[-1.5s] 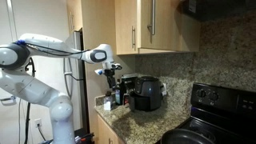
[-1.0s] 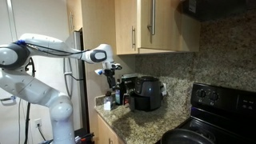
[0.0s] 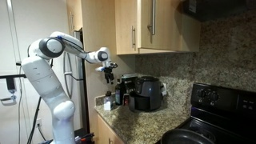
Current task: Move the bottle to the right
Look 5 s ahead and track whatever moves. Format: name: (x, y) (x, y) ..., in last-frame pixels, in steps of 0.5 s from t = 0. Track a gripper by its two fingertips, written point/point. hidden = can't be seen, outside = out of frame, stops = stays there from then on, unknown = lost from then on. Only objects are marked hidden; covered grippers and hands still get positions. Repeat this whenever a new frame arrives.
gripper: (112, 84)/(108, 83) (118, 77)/(114, 76) (118, 77)/(115, 76) (120, 78)/(116, 76) (121, 80)/(117, 78) (121, 80)/(117, 78) (121, 82)/(117, 80) (121, 84)/(118, 82) stops

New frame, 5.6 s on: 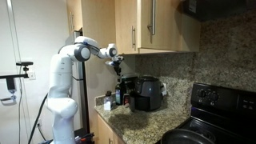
dark green glass bottle: (119, 94) (119, 94) (119, 94) (119, 94) (119, 94) (119, 94) (119, 94) (120, 94) (120, 91) (120, 86) (120, 81)
gripper: (120, 75)/(118, 75) (120, 77)/(117, 76) (120, 79)/(117, 78) (121, 81)/(118, 79) (121, 81)/(118, 80) (121, 83)/(117, 81) (120, 83)/(118, 82) (120, 83)/(119, 83) (120, 81)/(119, 81) (120, 75)/(118, 74) (118, 69)/(118, 69)

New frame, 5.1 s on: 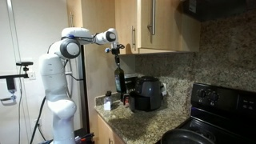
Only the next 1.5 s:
dark green glass bottle: (120, 79) (126, 81) (132, 84) (135, 90)
gripper: (119, 67)/(118, 67) (127, 66)/(127, 65) (131, 69)/(132, 68) (137, 76)/(138, 75)

